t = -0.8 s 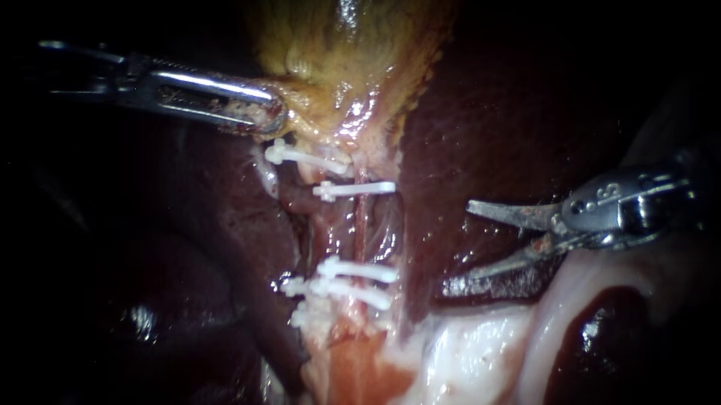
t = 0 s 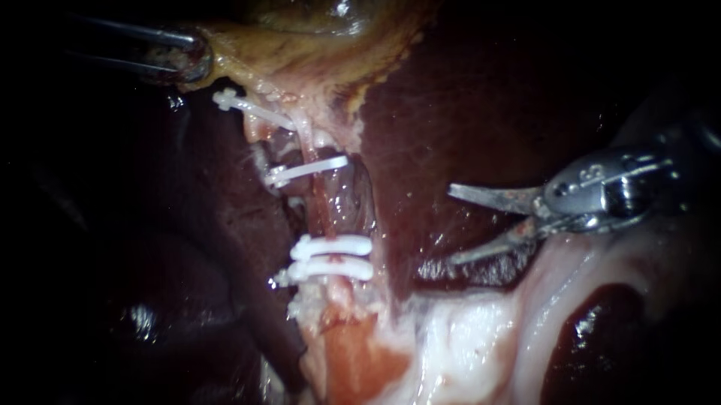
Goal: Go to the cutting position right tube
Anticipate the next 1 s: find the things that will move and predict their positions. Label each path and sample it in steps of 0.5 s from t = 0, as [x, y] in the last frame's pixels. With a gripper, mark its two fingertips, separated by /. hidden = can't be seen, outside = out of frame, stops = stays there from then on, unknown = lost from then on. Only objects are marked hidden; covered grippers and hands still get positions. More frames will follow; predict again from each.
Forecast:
right gripper: [449, 189]/[448, 261] [353, 160]/[337, 220] [306, 198]/[270, 240]

